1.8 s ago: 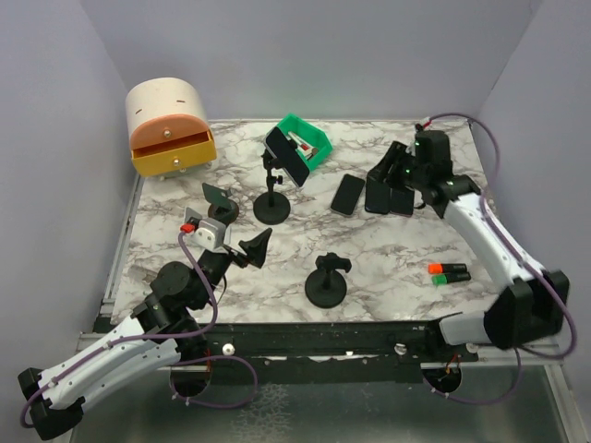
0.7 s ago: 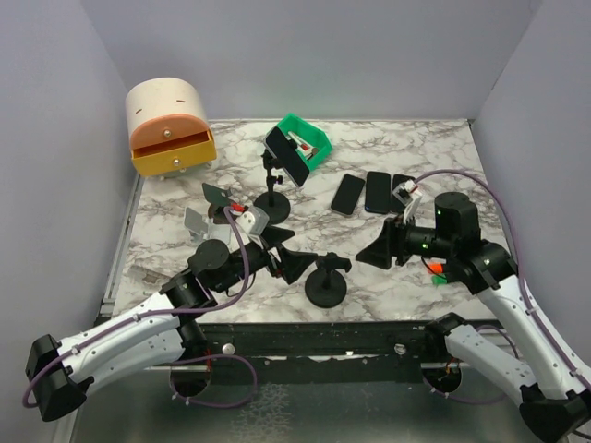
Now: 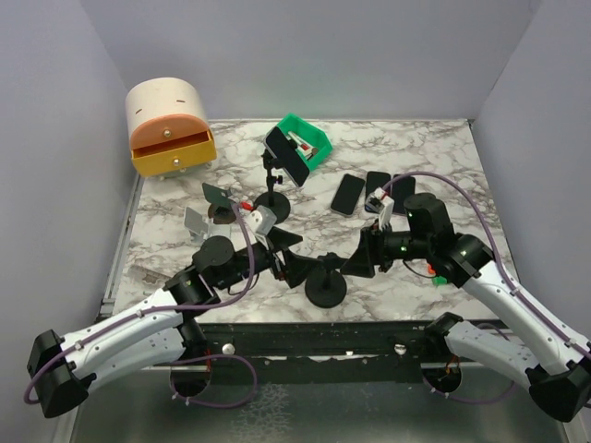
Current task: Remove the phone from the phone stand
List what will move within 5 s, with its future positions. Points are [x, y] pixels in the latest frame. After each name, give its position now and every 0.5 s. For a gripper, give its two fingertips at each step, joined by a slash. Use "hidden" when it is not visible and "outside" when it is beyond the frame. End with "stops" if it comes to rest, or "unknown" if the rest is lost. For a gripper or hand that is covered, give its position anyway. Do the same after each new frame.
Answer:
short black round-base phone stand: [327, 281] [327, 281] [310, 274] [265, 260] [223, 257] [216, 259] stops
robot's left gripper: [303, 238]/[323, 260] [319, 248]/[335, 265] [314, 253]/[319, 258] [240, 234]/[248, 234] [203, 236]/[211, 234] [199, 239]/[207, 237] [190, 241]/[214, 234] [199, 207]/[234, 201] [250, 156]/[283, 146] [261, 148]/[284, 139] [273, 139]/[283, 135]
robot's right gripper: [341, 270]/[351, 262] [347, 270]/[357, 261] [350, 268]/[361, 259] [350, 261]/[362, 252] [348, 261]/[360, 253] [346, 261]/[358, 254] [345, 260]/[358, 253] [347, 255]/[360, 248] [348, 261]/[361, 255] stops

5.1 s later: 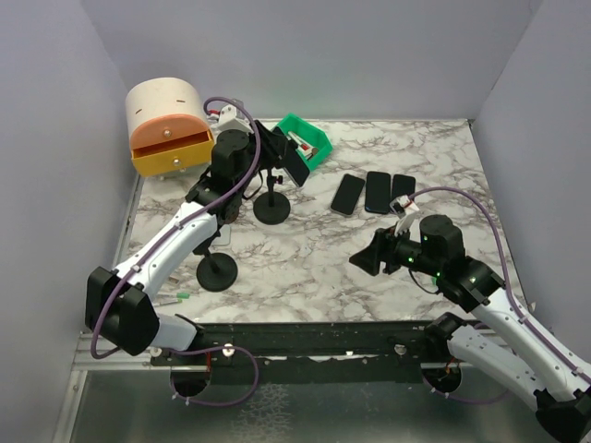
black phone with silver edge: [287, 157] [289, 161] [293, 172] [305, 192] [319, 210] [326, 213] [326, 215] [336, 217] stops
tall black phone stand with wide clamp: [274, 184] [275, 185] [281, 197] [295, 212] [311, 225] [322, 233] [322, 233] [325, 236] stops
robot's left gripper: [276, 140]/[284, 136] [281, 140]/[282, 139] [282, 152]/[283, 152] [293, 169]/[294, 169] [314, 189]/[314, 189] [320, 189]/[321, 189] [323, 190]/[324, 190] [320, 187]/[324, 189] [307, 178]/[324, 190] [271, 175]/[297, 193] [255, 191]/[284, 209]
robot's right gripper: [351, 258]/[364, 252] [352, 258]/[366, 252] [358, 255]/[372, 249] [370, 247]/[385, 237] [372, 240]/[392, 228] [372, 239]/[392, 226] [370, 243]/[389, 230] [368, 243]/[387, 231] [368, 243]/[388, 230] [369, 205]/[393, 194] [348, 198]/[377, 188]

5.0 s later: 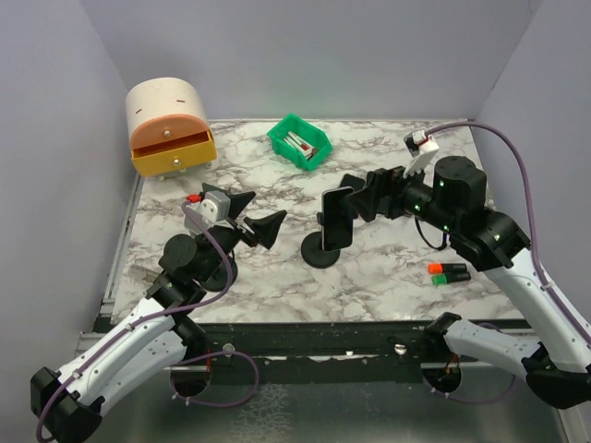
robot's left gripper: [255, 191]/[284, 209] [255, 192]/[284, 209] [255, 193]/[284, 210] [255, 193]/[284, 210] [255, 193]/[284, 210] [271, 202]/[296, 222] [290, 212]/[309, 231] [305, 207]/[321, 222] [317, 209]/[329, 221] [317, 208]/[332, 217] [316, 207]/[324, 211]
robot's right gripper: [347, 198]/[377, 188] [326, 204]/[358, 193] [318, 202]/[352, 192] [316, 205]/[352, 196] [319, 204]/[352, 197] [321, 203]/[349, 197] [322, 203]/[349, 196] stops

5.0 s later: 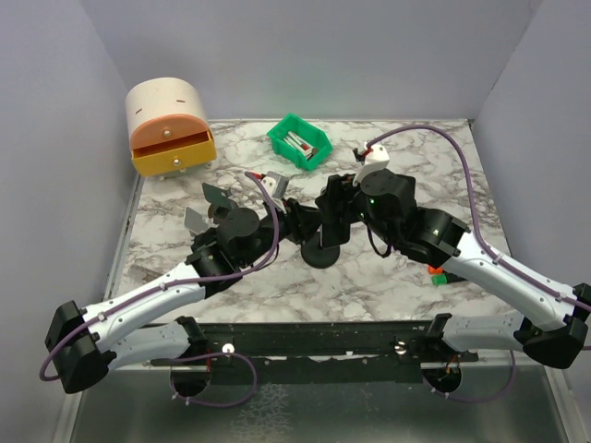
black phone with silver edge: [336, 216] [332, 217] [330, 219] [332, 221] [335, 224] [335, 232] [333, 233] [331, 234] [340, 221] [351, 220] [346, 218]
robot's left gripper: [316, 207]/[324, 211] [314, 209]/[320, 212] [312, 212]/[318, 214] [315, 216]/[320, 218] [318, 217]/[322, 218] [316, 211]/[320, 212] [319, 210]/[323, 210] [321, 207]/[324, 208] [320, 208]/[324, 209] [314, 210]/[328, 213] [283, 197]/[305, 217]
robot's right gripper: [318, 200]/[346, 193] [319, 200]/[347, 195] [319, 201]/[347, 197] [325, 204]/[352, 202] [328, 207]/[354, 204] [327, 215]/[351, 210] [326, 220]/[348, 212] [320, 219]/[340, 209] [331, 207]/[349, 194] [345, 208]/[362, 191] [360, 217]/[377, 199]

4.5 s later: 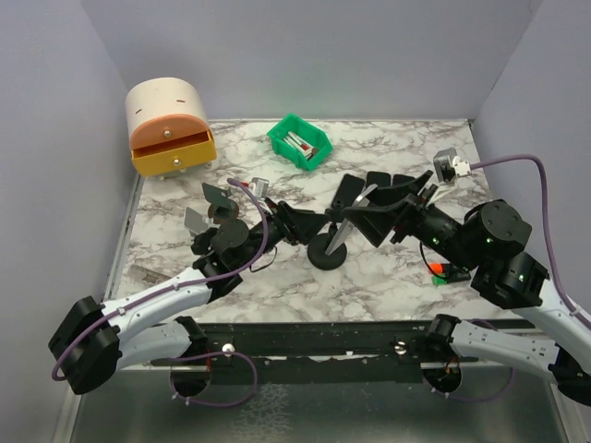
black phone with silver edge: [351, 220] [346, 217] [341, 215] [336, 213] [328, 207] [323, 205] [317, 199] [313, 197] [311, 198] [308, 198] [291, 183]
robot's left gripper: [314, 210]/[328, 214] [282, 196]/[305, 217] [304, 193]/[323, 225] [321, 201]/[331, 218] [324, 205]/[327, 210] [322, 203]/[328, 211] [319, 196]/[324, 202] [318, 197]/[319, 197] [317, 197]/[318, 197] [310, 197]/[310, 198] [286, 181]/[287, 181]
robot's right gripper: [345, 208]/[362, 191] [360, 216]/[377, 199] [339, 203]/[361, 194] [326, 194]/[349, 187] [322, 185]/[346, 181] [319, 184]/[343, 183] [316, 174]/[340, 177] [312, 171]/[337, 175] [306, 173]/[334, 175] [306, 173]/[333, 174] [343, 199]/[365, 192]

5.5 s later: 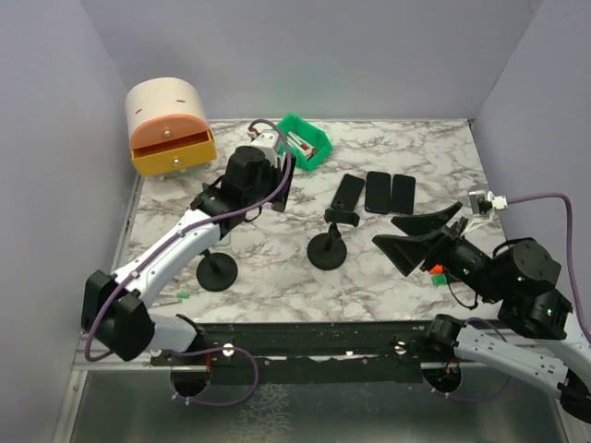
black phone with silver edge: [283, 182] [307, 195] [319, 187] [323, 186] [329, 186] [333, 187] [333, 188] [330, 190] [329, 193] stops
robot's left gripper: [285, 182]/[285, 182] [307, 195]/[308, 195] [318, 187]/[319, 187] [323, 187]/[323, 187] [328, 187]/[328, 187] [332, 189]/[333, 189] [331, 190]/[332, 190] [326, 195]/[332, 194] [320, 195]/[331, 192] [314, 194]/[327, 191] [303, 180]/[320, 176]
robot's right gripper: [374, 235]/[390, 217] [377, 240]/[392, 219] [380, 244]/[396, 221] [384, 246]/[401, 222] [389, 246]/[406, 222] [394, 245]/[411, 222] [395, 245]/[412, 222] [395, 245]/[412, 223] [396, 244]/[413, 222] [396, 243]/[413, 222] [390, 240]/[408, 222]

